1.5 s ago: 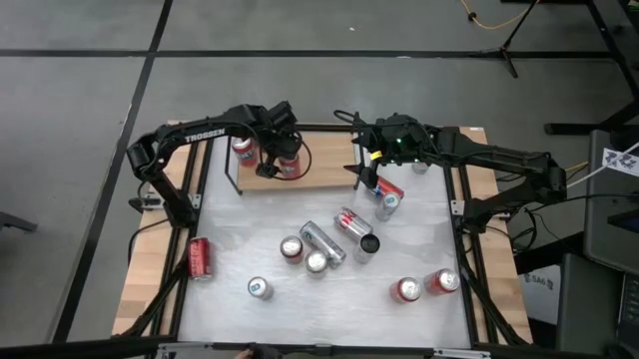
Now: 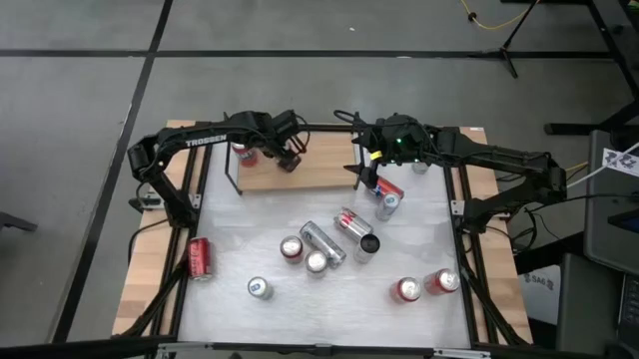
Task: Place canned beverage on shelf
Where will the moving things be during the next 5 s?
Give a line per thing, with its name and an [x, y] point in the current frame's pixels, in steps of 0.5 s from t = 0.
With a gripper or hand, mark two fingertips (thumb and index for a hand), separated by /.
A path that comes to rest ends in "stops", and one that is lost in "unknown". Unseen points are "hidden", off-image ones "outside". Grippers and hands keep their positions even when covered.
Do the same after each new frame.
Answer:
red soda can: [286, 162] [286, 162] [286, 161] [286, 161] [286, 161] [286, 160] [287, 160] [287, 160] [287, 160] [283, 163] [270, 164]
robot's left gripper: [276, 149]/[289, 160] [277, 151]/[292, 163] [277, 152]/[293, 164] [281, 145]/[297, 159] [286, 139]/[297, 158] [289, 136]/[292, 159] [287, 142]/[287, 164] [286, 144]/[287, 165] [285, 145]/[286, 163] [280, 150]/[281, 166] [267, 148]/[270, 163]

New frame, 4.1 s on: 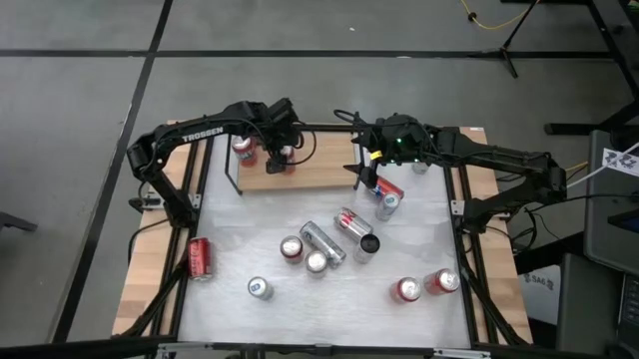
red soda can: [287, 160] [282, 164] [267, 164] [259, 167] [252, 170] stops
robot's left gripper: [285, 146]/[286, 162] [278, 151]/[280, 166] [264, 149]/[267, 165] [256, 152]/[259, 168] [248, 155]/[252, 171] [246, 154]/[251, 173] [246, 153]/[251, 172] [251, 145]/[256, 164] [269, 144]/[275, 163] [280, 151]/[285, 172] [282, 157]/[286, 178]
robot's right gripper: [344, 166]/[352, 142] [344, 166]/[352, 142] [344, 166]/[352, 142] [344, 166]/[352, 142] [344, 166]/[352, 142] [344, 166]/[352, 142] [344, 166]/[352, 142] [344, 166]/[352, 142] [355, 164]/[363, 141] [386, 154]/[399, 132] [412, 134]/[432, 119]

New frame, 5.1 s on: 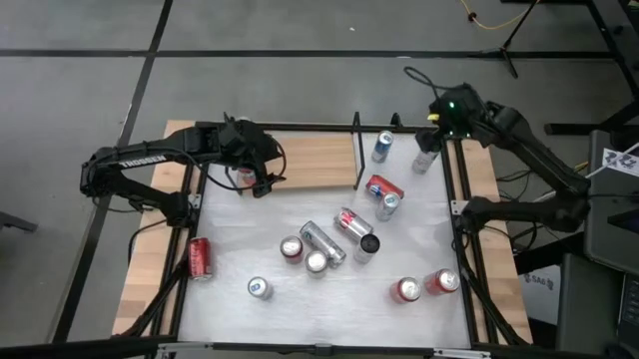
slim silver can with black top: [425, 159] [425, 159] [425, 159] [425, 159] [425, 159] [425, 159] [425, 159] [427, 158] [428, 154] [408, 154] [388, 160]
robot's right gripper: [418, 131]/[439, 117] [423, 139]/[443, 129] [422, 149]/[442, 139] [424, 153]/[441, 139] [424, 154]/[440, 140] [424, 159]/[440, 145] [422, 160]/[437, 145] [425, 157]/[435, 148] [435, 152]/[445, 141] [413, 151]/[420, 140] [398, 164]/[403, 149]

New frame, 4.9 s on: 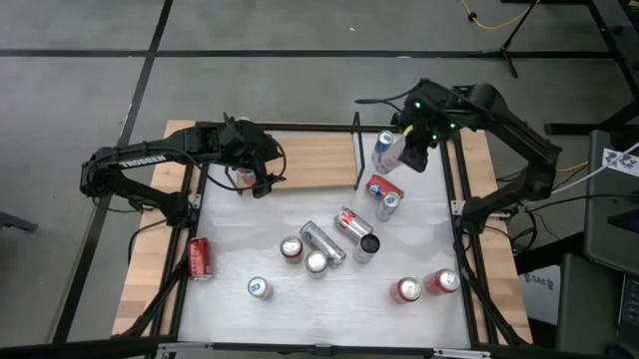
slim silver can with black top: [392, 157] [370, 174] [348, 163] [338, 149] [339, 141] stops
hand on the right: outside outside outside outside [377, 357]/[375, 341] [379, 356]/[377, 339] [377, 354]/[376, 338] [371, 348]/[373, 337] stops
robot's right gripper: [400, 159]/[406, 145] [378, 177]/[380, 160] [350, 165]/[349, 147] [348, 145]/[348, 129] [347, 140]/[346, 125] stops

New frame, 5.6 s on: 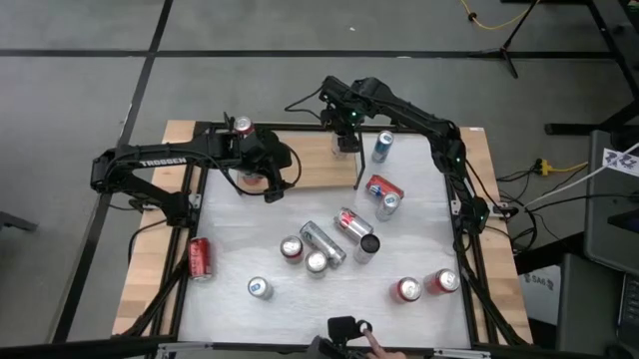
slim silver can with black top: [340, 142] [340, 141] [342, 134] [345, 128] stops
hand on the right: [368, 355]/[365, 331] [369, 355]/[367, 335] [376, 350]/[372, 327] [378, 340]/[377, 321] [375, 333]/[375, 320] [375, 335]/[375, 319] [378, 342]/[375, 319] [379, 347]/[375, 319] outside outside outside
robot's left gripper: [291, 165]/[294, 185] [291, 165]/[294, 185] [291, 165]/[294, 185] [291, 165]/[294, 185] [291, 165]/[294, 185] [291, 165]/[294, 185] [291, 165]/[294, 185] [291, 165]/[294, 185] [291, 181]/[293, 202] [266, 221]/[270, 241] [256, 238]/[261, 258]
robot's right gripper: [341, 143]/[341, 122] [341, 140]/[341, 124] [345, 134]/[345, 118] [346, 130]/[348, 114] [346, 130]/[347, 114] [344, 129]/[346, 113] [344, 132]/[346, 110] [346, 131]/[347, 108] [361, 140]/[364, 115] [360, 179]/[358, 150] [362, 208]/[355, 179]

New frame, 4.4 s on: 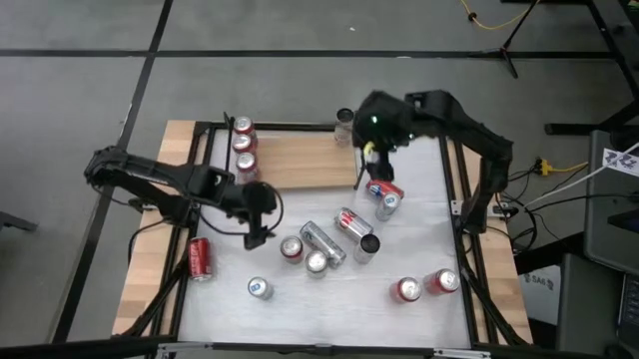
slim blue and silver can: [261, 288] [261, 288] [261, 288] [261, 288] [261, 288] [261, 288] [260, 285] [263, 261] [273, 210] [282, 178] [290, 164]
robot's left gripper: [272, 215]/[275, 236] [257, 235]/[262, 255] [247, 251]/[251, 273] [245, 267]/[248, 291] [247, 278]/[251, 301] [259, 275]/[267, 296] [262, 275]/[268, 292] [268, 263]/[271, 278] [269, 206]/[271, 221] [286, 155]/[288, 170] [291, 157]/[292, 170]
robot's right gripper: [361, 170]/[360, 142] [362, 206]/[355, 176] [365, 217]/[359, 190] [352, 218]/[350, 191] [347, 217]/[344, 189] [345, 217]/[342, 189] [345, 217]/[342, 189] [345, 217]/[342, 189] [344, 216]/[341, 189] [332, 205]/[332, 177] [331, 179]/[335, 153]

